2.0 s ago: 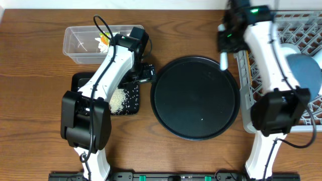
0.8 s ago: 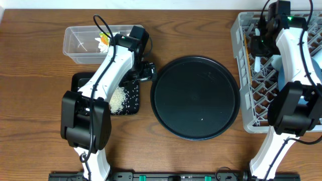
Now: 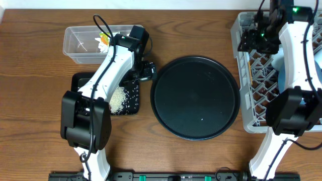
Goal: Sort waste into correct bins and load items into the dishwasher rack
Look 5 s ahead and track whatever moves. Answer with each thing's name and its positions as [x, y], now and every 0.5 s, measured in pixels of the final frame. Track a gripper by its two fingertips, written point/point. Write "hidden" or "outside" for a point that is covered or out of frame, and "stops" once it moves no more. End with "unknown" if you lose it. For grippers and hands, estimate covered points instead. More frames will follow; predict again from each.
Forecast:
right gripper: [241, 47]/[256, 47] [243, 59]/[259, 58] [237, 92]/[252, 88] [231, 124]/[245, 118] [227, 121]/[244, 114] [223, 116]/[248, 109] [221, 112]/[249, 101] stops

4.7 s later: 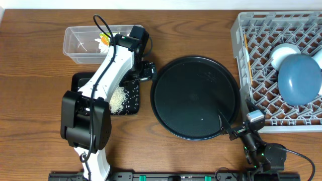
left gripper: [151, 67]/[152, 78] [151, 67]/[152, 79] [148, 72]/[150, 83] [141, 79]/[144, 92] [133, 84]/[140, 101] [92, 110]/[119, 107] [78, 109]/[108, 103] [75, 108]/[104, 98] [72, 108]/[99, 98] stops

